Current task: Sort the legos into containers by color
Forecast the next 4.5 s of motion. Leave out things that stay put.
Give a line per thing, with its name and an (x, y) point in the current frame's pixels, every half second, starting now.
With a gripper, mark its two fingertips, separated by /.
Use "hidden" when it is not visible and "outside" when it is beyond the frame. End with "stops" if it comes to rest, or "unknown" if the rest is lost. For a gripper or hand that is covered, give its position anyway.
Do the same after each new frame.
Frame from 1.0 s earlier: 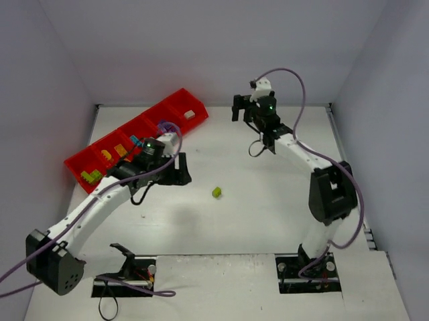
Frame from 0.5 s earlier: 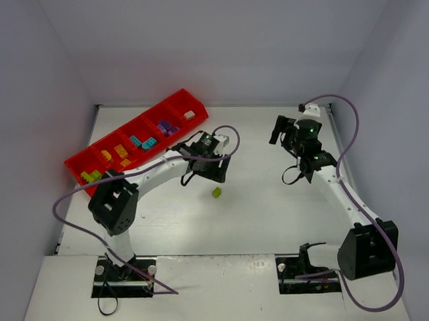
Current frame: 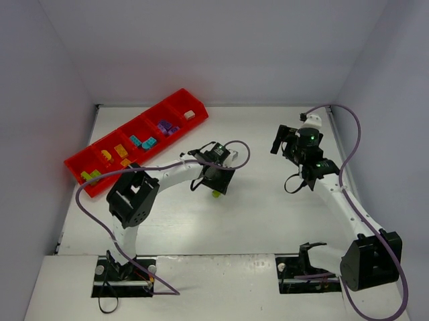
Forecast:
lime green lego brick: (217, 193) hidden hidden (91, 180) (93, 184) hidden hidden (93, 184) stops
robot's left gripper: (218, 190)/(226, 193) (205, 186)/(208, 187) (111, 160)/(114, 159) (83, 176)/(89, 170) (87, 155)/(100, 144) (110, 140)/(127, 135) (94, 178)/(115, 172) (88, 198)/(111, 190) (97, 211)/(119, 203) (103, 213)/(124, 206)
robot's right gripper: (274, 143)/(297, 148) (273, 145)/(296, 151) (268, 147)/(290, 152) (264, 150)/(285, 154) (265, 148)/(287, 152) (277, 131)/(302, 132) (279, 141)/(305, 141) (286, 157)/(312, 156) (284, 163)/(310, 162) (284, 163)/(310, 162)

